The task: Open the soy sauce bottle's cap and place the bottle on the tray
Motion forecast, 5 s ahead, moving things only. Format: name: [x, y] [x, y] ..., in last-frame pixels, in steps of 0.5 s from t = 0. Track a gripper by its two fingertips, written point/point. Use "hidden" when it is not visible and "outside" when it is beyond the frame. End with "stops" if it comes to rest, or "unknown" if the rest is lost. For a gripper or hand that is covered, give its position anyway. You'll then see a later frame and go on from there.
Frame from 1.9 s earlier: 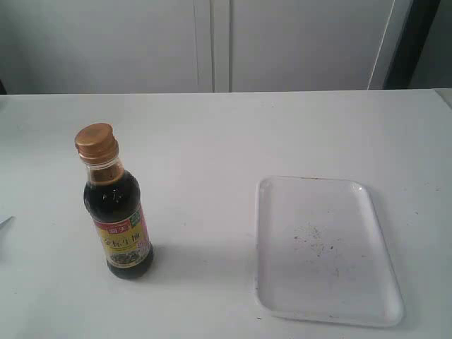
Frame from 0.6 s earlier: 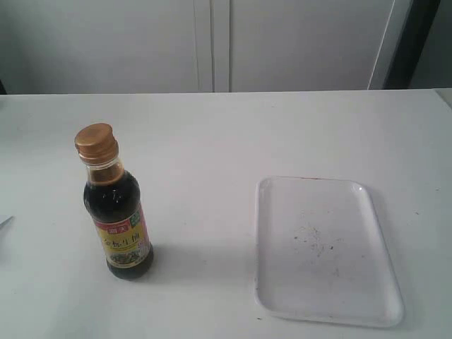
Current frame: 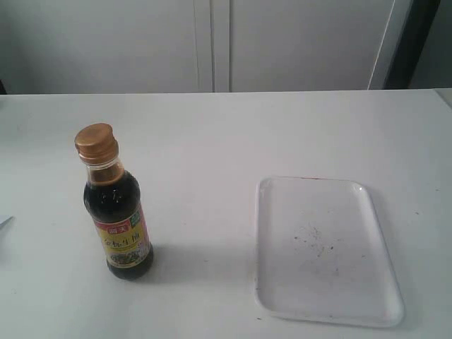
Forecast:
robot's left gripper: outside [64, 79]/[65, 81] [79, 88]/[114, 116] [110, 110]/[142, 142] [118, 130]/[150, 161] [116, 168]/[149, 205] [118, 190]/[151, 222] [130, 194]/[164, 225] [136, 199]/[159, 224] [139, 201]/[160, 229] [139, 201]/[160, 230]

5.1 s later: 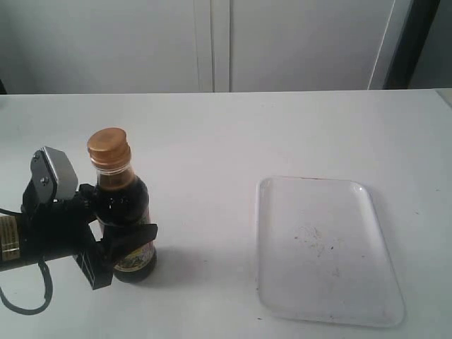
robot's right gripper: outside outside outside [329, 59]/[330, 59] [255, 80]/[255, 80] [198, 113]/[198, 113] [188, 143]/[188, 143] [152, 133]/[152, 133] [145, 134]/[145, 134] [130, 132]/[130, 132] [91, 98]/[91, 98]

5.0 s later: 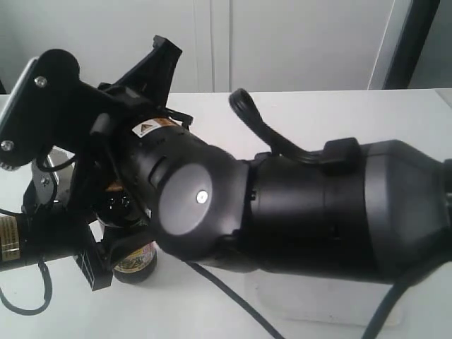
soy sauce bottle with orange flip cap: [123, 208] [121, 207] [121, 207] [121, 207] [121, 207] [121, 207] [120, 204] [115, 191] [122, 176] [184, 158] [246, 148]
robot's left gripper: [140, 201]/[160, 231] [140, 201]/[160, 231] [140, 201]/[160, 231] [140, 202]/[161, 231] [140, 202]/[161, 232] [140, 202]/[161, 232] [140, 202]/[160, 232] [137, 199]/[158, 229] [128, 168]/[153, 192] [184, 131]/[212, 156] [257, 145]/[288, 170]
robot's right gripper: [91, 98]/[91, 98] [112, 81]/[112, 81] [163, 104]/[163, 104] [186, 148]/[186, 148] [256, 157]/[257, 157] [329, 126]/[329, 126] [406, 113]/[406, 113] [425, 111]/[425, 111] [423, 101]/[423, 101] [423, 98]/[423, 98] [419, 104]/[419, 104]

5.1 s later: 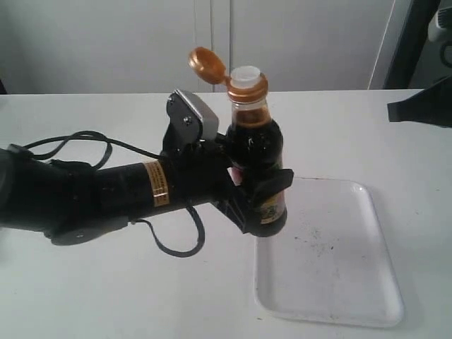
soy sauce bottle with orange flip cap: [254, 151] [283, 165] [310, 177] [316, 179] [319, 180] stops
robot's left gripper: [264, 146]/[295, 172] [303, 159]/[336, 185] [312, 169]/[344, 195] [321, 174]/[353, 200] [322, 175]/[354, 203] [319, 166]/[365, 207] [327, 141]/[375, 186] [325, 116]/[377, 164] [327, 74]/[387, 119] [306, 47]/[323, 56] [195, 41]/[198, 42]

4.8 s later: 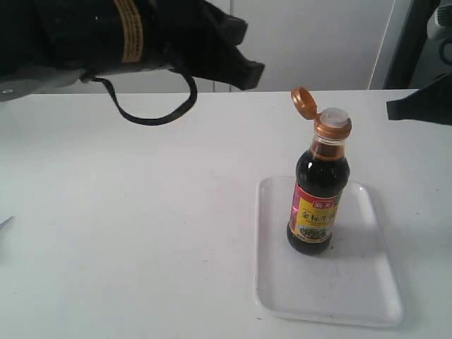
robot's left gripper: [246, 29]/[250, 30] [118, 52]/[121, 53] outside outside outside outside outside outside outside outside outside
robot's right gripper: [418, 101]/[418, 101] [420, 119]/[420, 119] [435, 104]/[436, 104] [433, 109]/[433, 109] outside outside outside outside stops

